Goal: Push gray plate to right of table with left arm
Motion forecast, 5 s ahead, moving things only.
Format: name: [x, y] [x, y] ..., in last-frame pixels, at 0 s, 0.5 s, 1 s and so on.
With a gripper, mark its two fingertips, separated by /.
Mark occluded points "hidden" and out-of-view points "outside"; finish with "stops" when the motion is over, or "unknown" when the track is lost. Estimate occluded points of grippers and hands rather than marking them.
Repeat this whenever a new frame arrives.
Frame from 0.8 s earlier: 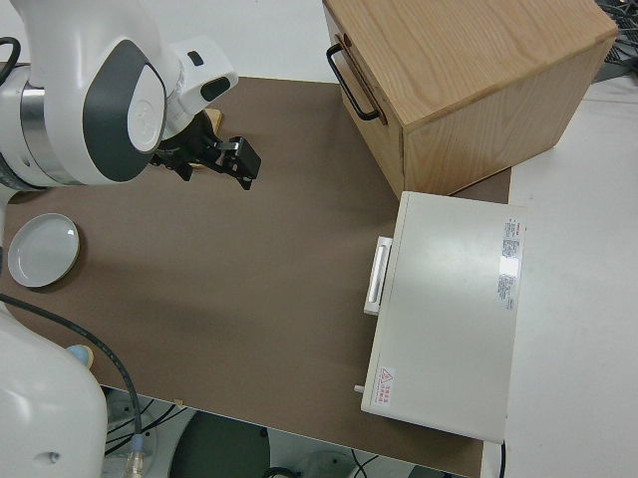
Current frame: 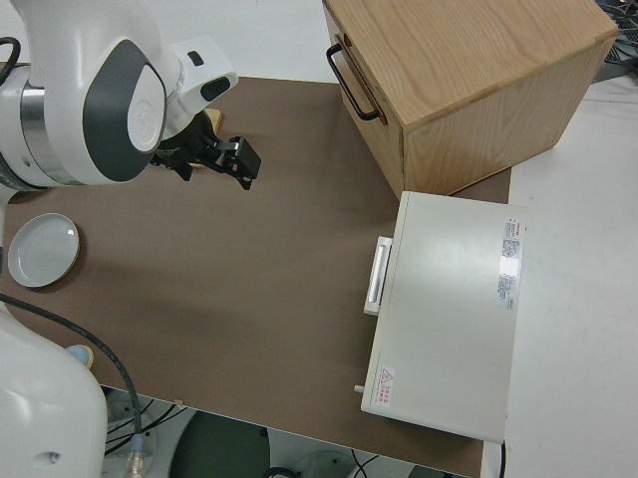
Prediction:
gray plate: [43, 250] [43, 250] [43, 250] [43, 250] [43, 250] [43, 250] [43, 250] [44, 251] [45, 252] [60, 253] [90, 255]
left gripper: outside outside outside outside outside [19, 248]/[0, 262] [20, 255]/[0, 266] [19, 255]/[5, 263] [18, 254]/[10, 259] [31, 256]/[27, 259] [61, 261]/[57, 264]

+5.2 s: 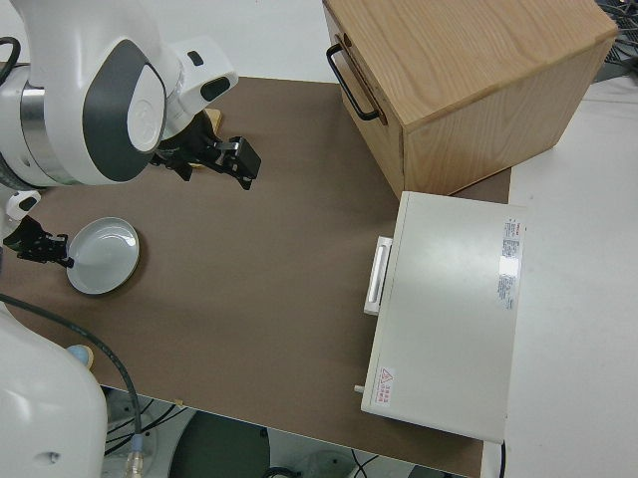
gray plate: [103, 256] [127, 261] [152, 266] [185, 277] [201, 274] [209, 273] stops
left gripper: [73, 263]/[69, 266] [96, 270]/[92, 273] [121, 277]/[117, 280] [153, 289]/[149, 292] [170, 289]/[165, 292] [162, 279]/[152, 284] [124, 258]/[102, 268] [86, 237]/[53, 251] outside outside outside

